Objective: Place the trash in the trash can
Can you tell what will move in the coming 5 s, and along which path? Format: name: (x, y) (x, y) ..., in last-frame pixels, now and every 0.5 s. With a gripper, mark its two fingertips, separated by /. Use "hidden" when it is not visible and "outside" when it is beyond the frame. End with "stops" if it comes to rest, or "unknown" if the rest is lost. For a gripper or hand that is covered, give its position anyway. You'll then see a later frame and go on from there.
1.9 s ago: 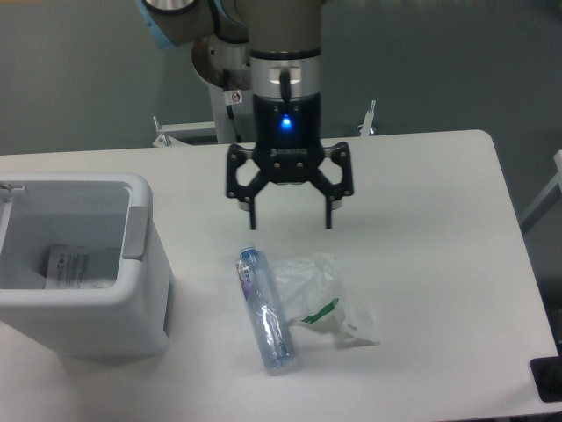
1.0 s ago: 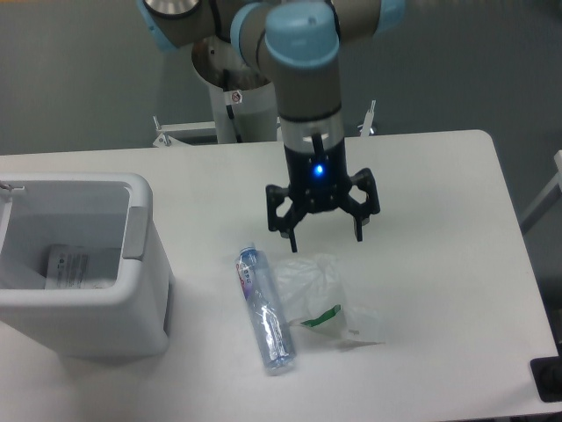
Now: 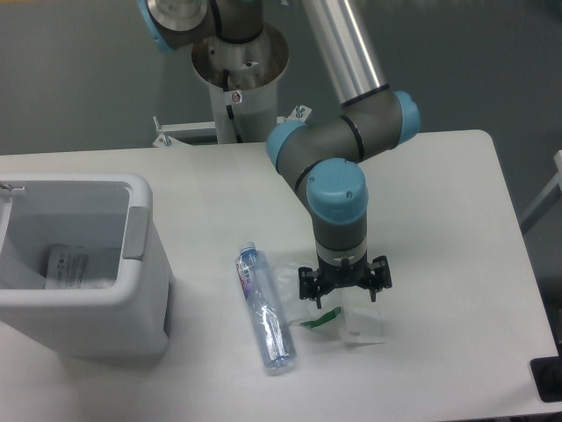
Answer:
clear plastic bag with green stripe: (323, 301) (323, 301) (323, 301) (334, 306) (344, 308) (324, 270) (193, 208) (94, 207) (67, 224) (66, 245) (82, 273)
gripper: (373, 299)/(323, 306) (370, 310)/(321, 312) (368, 318)/(323, 319) (345, 322)/(345, 322) (361, 319)/(361, 319) (355, 267)/(355, 267) (207, 169)/(207, 169) (78, 163)/(78, 163) (33, 208)/(33, 208) (35, 220)/(35, 220) (69, 212)/outside

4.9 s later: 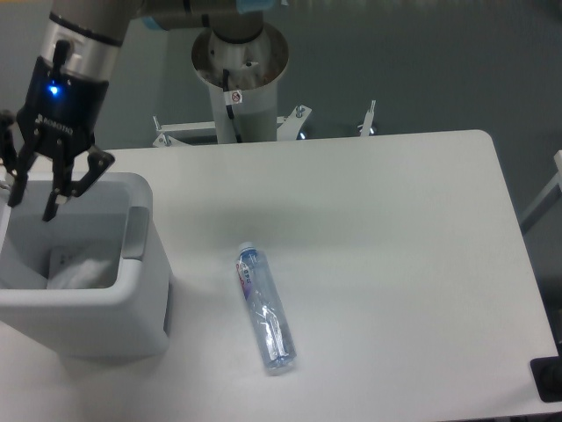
clear plastic bottle: (265, 310) (265, 310) (265, 310) (265, 310) (265, 310) (265, 310) (265, 309) (264, 308) (246, 279) (212, 227) (172, 185)
gripper: (69, 218)/outside (223, 225)/(149, 217) (321, 291)/(266, 303) (323, 320)/(275, 333) (307, 343)/(259, 354) (302, 345)/(255, 354) (301, 346)/(258, 355) (295, 350)/(265, 356) (309, 332)/(273, 340) (317, 252)/(264, 262) (193, 186)/(129, 189)

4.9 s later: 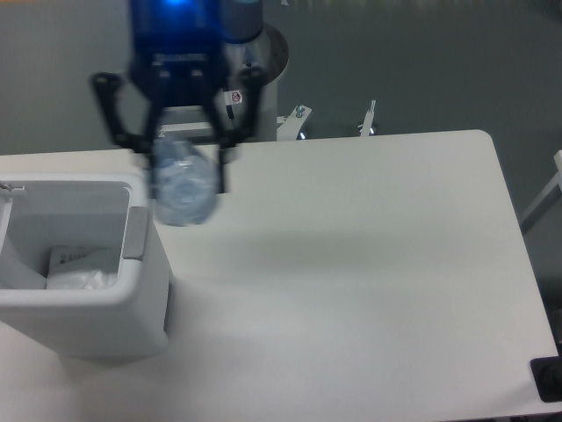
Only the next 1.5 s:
clear plastic bottle: (183, 180) (88, 223) (51, 251) (36, 267)
gripper: (212, 182)/(148, 186) (108, 243)/(46, 241) (74, 287)/(15, 283) (63, 283)/(3, 277)

